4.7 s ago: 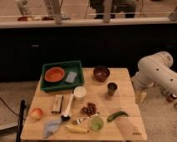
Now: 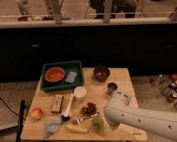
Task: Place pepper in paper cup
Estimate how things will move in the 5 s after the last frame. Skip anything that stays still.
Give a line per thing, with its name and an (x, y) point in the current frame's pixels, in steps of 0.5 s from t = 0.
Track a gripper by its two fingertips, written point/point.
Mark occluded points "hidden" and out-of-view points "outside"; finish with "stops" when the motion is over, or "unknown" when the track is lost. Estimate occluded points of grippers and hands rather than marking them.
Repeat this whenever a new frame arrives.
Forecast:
robot's right gripper: (114, 133)/(105, 115) (124, 125)/(113, 105) (121, 123)/(110, 105) (120, 124)/(109, 107) (120, 123)/(109, 108) (120, 124)/(109, 108) (118, 121)/(111, 111) (117, 118)/(114, 114) (116, 116)/(115, 115) (116, 117)/(116, 115) (118, 117)/(117, 115)

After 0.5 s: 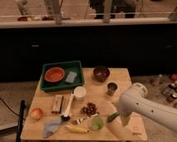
robot's right gripper: (124, 125)/(113, 105) (121, 123)/(110, 105) (120, 124)/(109, 107) (120, 123)/(109, 108) (120, 124)/(109, 108) (118, 121)/(111, 111) (117, 118)/(114, 114) (116, 116)/(115, 115) stops

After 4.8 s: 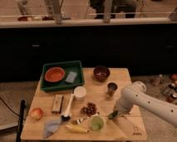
green pepper: (117, 114) (114, 112) (111, 110) (108, 109) (106, 107) (103, 105) (100, 103) (97, 101) (94, 100) (92, 98) (89, 96)
robot's right gripper: (117, 116)/(116, 114) (116, 115)/(115, 114) (115, 114)/(114, 113) (112, 114)/(110, 111) (107, 112)/(105, 110) (106, 111)/(104, 109) (103, 109)/(101, 107) (98, 105)/(96, 104) (96, 103)/(95, 102) (92, 100)/(91, 99) (88, 98)/(87, 97)

